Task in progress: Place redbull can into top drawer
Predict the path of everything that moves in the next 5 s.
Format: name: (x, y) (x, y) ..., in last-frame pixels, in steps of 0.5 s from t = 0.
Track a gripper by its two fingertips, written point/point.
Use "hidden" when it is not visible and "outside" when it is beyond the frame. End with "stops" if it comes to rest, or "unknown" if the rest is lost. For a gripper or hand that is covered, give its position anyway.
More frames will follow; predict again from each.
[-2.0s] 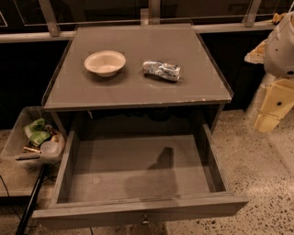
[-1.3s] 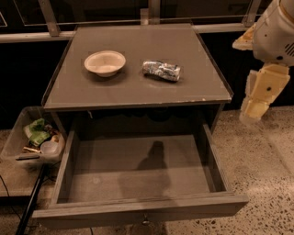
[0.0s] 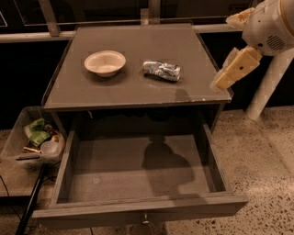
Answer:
robot gripper: (215, 88)/(227, 20) (199, 82)/(205, 18) (188, 79)/(187, 22) (181, 79)/(178, 27) (178, 81)/(175, 32) (174, 83)/(173, 36) (168, 85)/(170, 42) (165, 88)/(169, 48) (162, 90)/(169, 54) (161, 87)/(166, 60) (160, 84)/(164, 66)

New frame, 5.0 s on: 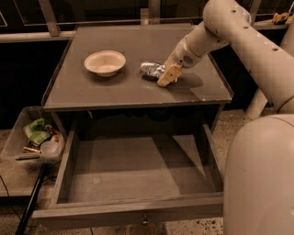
silver redbull can: (159, 73) (159, 71) (159, 70) (158, 70) (162, 72) (171, 77) (181, 89) (181, 109) (172, 127) (167, 133) (164, 135)
robot gripper: (160, 84)/(164, 66) (161, 81)/(164, 66) (162, 80)/(164, 65) (162, 80)/(164, 64) (166, 82)/(168, 65) (177, 90)/(177, 69) (185, 104)/(186, 80) (185, 125)/(187, 101) (176, 143)/(180, 120) (171, 147)/(174, 126) (168, 149)/(171, 129)

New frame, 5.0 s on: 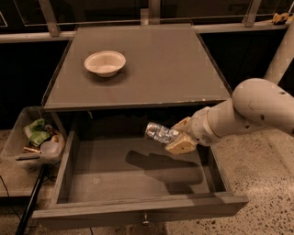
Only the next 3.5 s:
silver redbull can: (164, 135) (156, 147) (151, 153) (148, 157) (147, 158) (147, 159) (147, 159) (147, 164)
robot gripper: (168, 149)/(171, 129) (159, 161)/(162, 142) (154, 167)/(158, 148) (150, 170)/(155, 152) (149, 171)/(154, 154) (148, 172)/(154, 154) (148, 172)/(154, 155) (147, 183)/(162, 146)

